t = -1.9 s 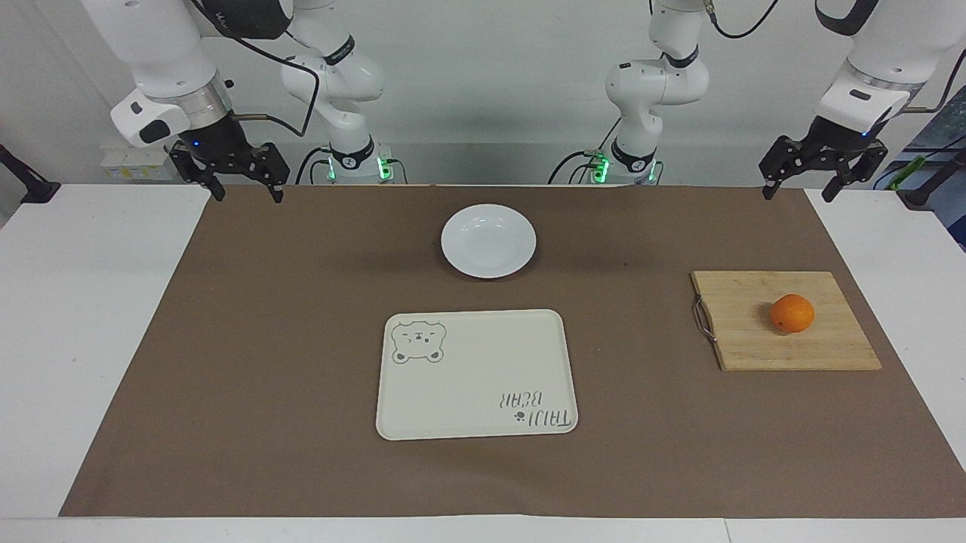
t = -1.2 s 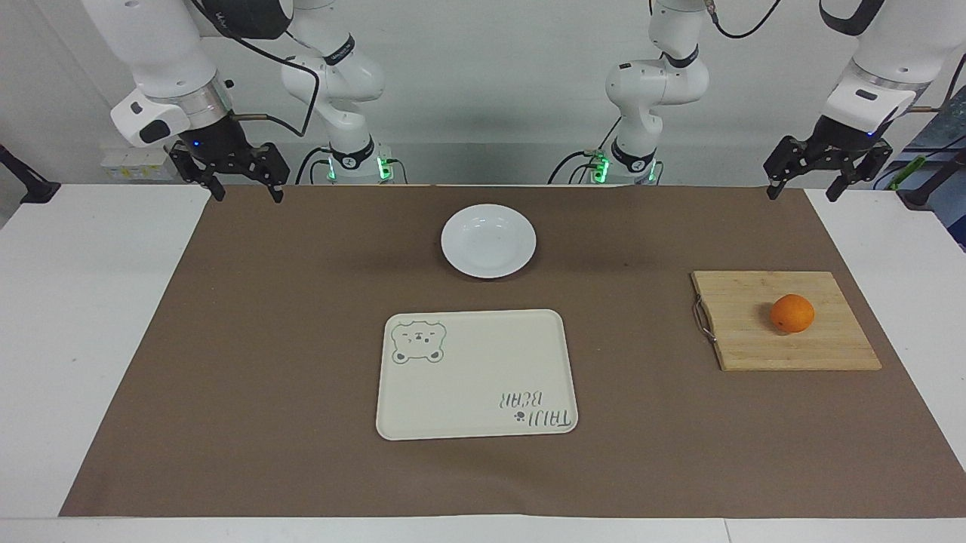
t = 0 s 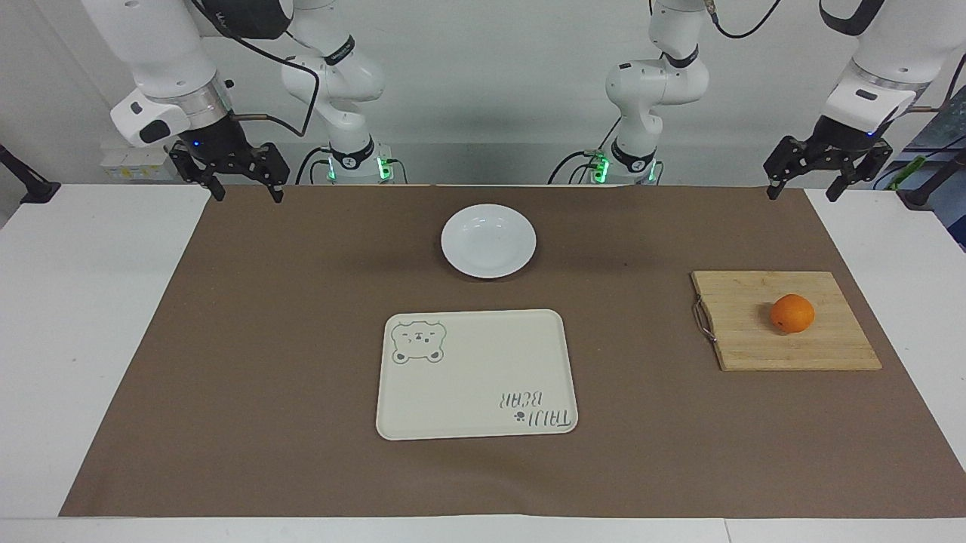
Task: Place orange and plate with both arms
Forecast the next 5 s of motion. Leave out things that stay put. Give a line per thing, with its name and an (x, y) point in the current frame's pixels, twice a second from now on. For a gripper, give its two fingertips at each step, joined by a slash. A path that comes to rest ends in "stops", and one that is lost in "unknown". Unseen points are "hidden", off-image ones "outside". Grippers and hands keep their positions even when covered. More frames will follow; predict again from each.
robot's left gripper: (775, 196)/(831, 197) (775, 196)/(831, 197) (775, 196)/(831, 197) (775, 196)/(831, 197) (775, 196)/(830, 197) (779, 198)/(835, 199) (785, 213)/(842, 217) (796, 262)/(851, 272) (795, 296)/(846, 314) (781, 309)/(827, 330) (775, 305)/(818, 327)

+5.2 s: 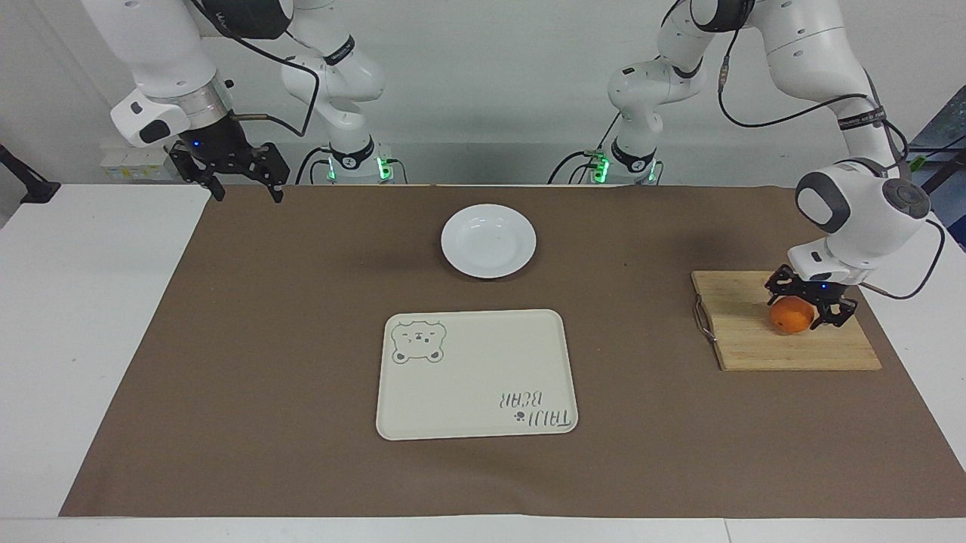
orange: (791, 314) (797, 314) (776, 317) (706, 315) (600, 289) (529, 251) (511, 240) (501, 243) (497, 247) stops
robot's left gripper: (774, 304)/(815, 326) (780, 308)/(816, 325) (758, 311)/(796, 327) (688, 311)/(725, 325) (585, 290)/(620, 301) (507, 243)/(538, 254) (496, 237)/(527, 248) (484, 241)/(514, 251) (481, 241)/(511, 250) (478, 238)/(514, 250) (487, 249)/(525, 260)
robot's right gripper: (223, 196)/(277, 198) (223, 196)/(277, 198) (223, 196)/(277, 198) (223, 196)/(277, 198) (223, 196)/(277, 198) (223, 196)/(277, 198) (223, 196)/(277, 198) (225, 196)/(279, 197) (262, 203)/(311, 203) (303, 224)/(348, 222) (360, 247)/(399, 241)

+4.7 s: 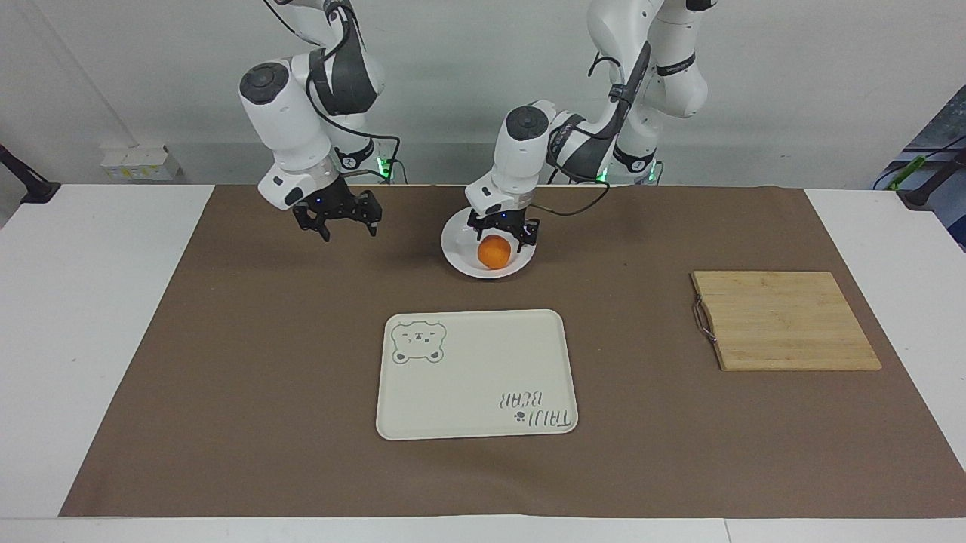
orange: (494, 253) (495, 252) (495, 252) (495, 252) (496, 251) (497, 250) (496, 241) (495, 226) (495, 226) (476, 244) (483, 313)
white plate: (489, 241) (489, 241) (489, 241) (489, 241) (491, 240) (492, 240) (493, 238) (489, 236) (474, 237) (471, 265) (469, 317)
robot's left gripper: (479, 241)/(515, 252) (512, 265)/(552, 276) (573, 272)/(621, 284) (667, 268)/(723, 278) (746, 229)/(804, 236) (756, 222)/(814, 228) stops
robot's right gripper: (330, 238)/(372, 234) (382, 246)/(419, 238) (418, 249)/(448, 234) (432, 252)/(455, 235) (448, 244)/(465, 230) (450, 239)/(466, 227) (456, 234)/(467, 227) (457, 232)/(460, 230) (443, 230)/(445, 229) (440, 249)/(442, 249) (438, 297)/(440, 296)

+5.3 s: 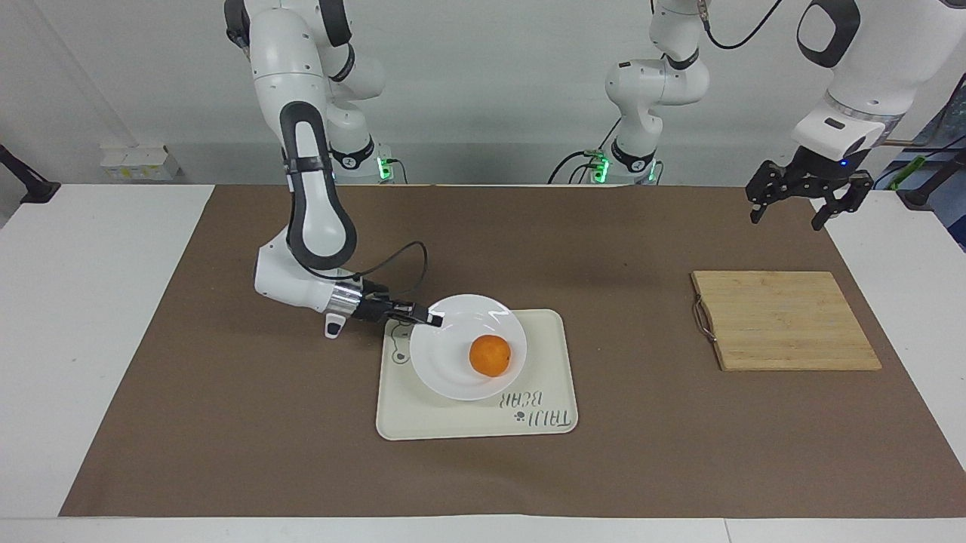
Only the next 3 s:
orange: (489, 354) (499, 353) (498, 374) (500, 361) (500, 373) (500, 361) (500, 362)
white plate: (468, 347) (474, 366) stops
robot's right gripper: (438, 322)/(440, 322) (444, 341)/(448, 341) (405, 323)/(428, 322) (340, 293)/(381, 290) (221, 239)/(274, 241) (210, 180)/(266, 182) (210, 180)/(266, 181)

